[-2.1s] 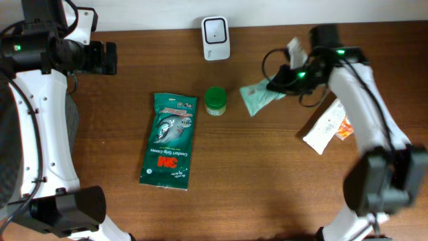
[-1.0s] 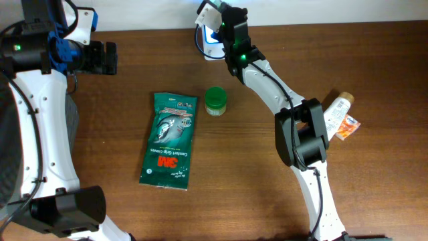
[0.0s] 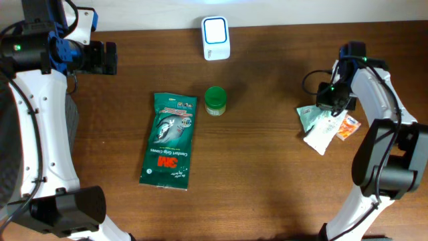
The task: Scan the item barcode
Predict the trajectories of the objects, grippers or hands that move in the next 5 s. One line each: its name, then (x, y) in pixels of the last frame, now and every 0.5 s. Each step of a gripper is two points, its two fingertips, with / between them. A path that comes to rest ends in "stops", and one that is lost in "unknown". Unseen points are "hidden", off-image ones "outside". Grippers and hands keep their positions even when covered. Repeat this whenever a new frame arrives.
green-lidded jar: (215, 101) (215, 101) (219, 105) (223, 110) (227, 112) (230, 114) (231, 114) (231, 114) (227, 92) (220, 49) (220, 18)
robot's right gripper: (325, 108)/(326, 108) (235, 54)/(264, 48) (208, 94)/(227, 96) (214, 118)/(235, 101) (219, 108)/(233, 107) (233, 119)/(231, 107) (214, 99)/(242, 90) (226, 113)/(243, 111) (211, 92)/(219, 83) (217, 21)/(224, 7) (219, 23)/(221, 10)

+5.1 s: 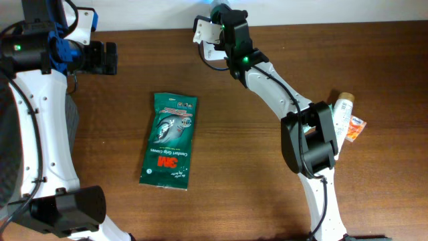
green-lidded jar: (220, 11) (221, 13) (258, 46) (295, 79) (310, 92) stops
green 3M gloves package: (169, 141) (169, 141) (169, 141) (169, 141) (167, 142) (163, 144) (173, 141) (199, 128) (201, 127) (205, 127) (211, 127)
robot's left gripper: (76, 55)/(115, 57) (76, 55)/(115, 57) (76, 55)/(115, 57) (76, 55)/(115, 57) (76, 55)/(115, 57) (76, 55)/(115, 57) (76, 55)/(115, 57) (76, 55)/(115, 57) (76, 55)/(115, 57) (134, 67)/(134, 67) (186, 113)/(197, 110)
robot's right gripper: (219, 25)/(222, 12) (219, 27)/(222, 14) (236, 85)/(247, 74) (301, 94)/(330, 95) (194, 116)/(212, 117) (179, 138)/(179, 138) (157, 146)/(167, 144) (194, 125)/(205, 125) (193, 125)/(206, 125) (222, 93)/(237, 94) (227, 98)/(241, 99)

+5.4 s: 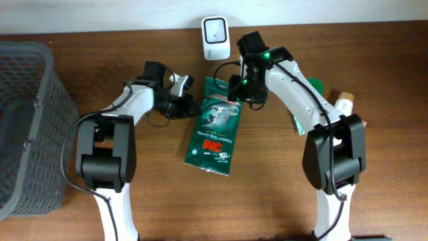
green 3M gloves package: (216, 127) (220, 125) (199, 132) (202, 137) (202, 139) (203, 140) (207, 135) (213, 129) (216, 129) (220, 129) (221, 111)
robot's left gripper: (200, 111)/(200, 111) (202, 110)/(202, 110) (211, 111)/(224, 112) (186, 86)/(186, 86) (196, 104)/(196, 104) (136, 73)/(156, 65) (140, 79)/(157, 73) (205, 122)/(205, 122) (203, 128)/(203, 128) (206, 128)/(206, 128) (183, 111)/(183, 111)
robot's right gripper: (231, 99)/(246, 100) (262, 89)/(276, 94) (262, 93)/(278, 97) (219, 98)/(219, 98) (225, 107)/(226, 108) (176, 137)/(184, 135) (196, 129)/(206, 128) (238, 125)/(246, 128) (213, 107)/(221, 110) (218, 139)/(224, 139) (229, 118)/(229, 118)

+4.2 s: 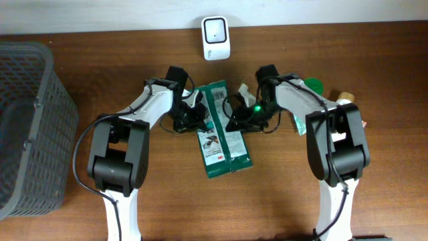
green 3M gloves package: (221, 129) (219, 127) (224, 95) (249, 31) (249, 27) (242, 28) (273, 73) (291, 118) (288, 143) stops
robot's left gripper: (206, 128)/(206, 128) (206, 128)/(206, 128) (161, 105)/(161, 105) (113, 95)/(143, 85) stops
robot's right gripper: (228, 132)/(238, 132) (219, 131)/(219, 131) (230, 111)/(230, 111) (255, 22)/(255, 22) (256, 32)/(256, 32) (249, 29)/(249, 29) (254, 49)/(254, 49) (297, 138)/(321, 139) (335, 131)/(383, 132) (325, 121)/(369, 119) (299, 146)/(333, 143)

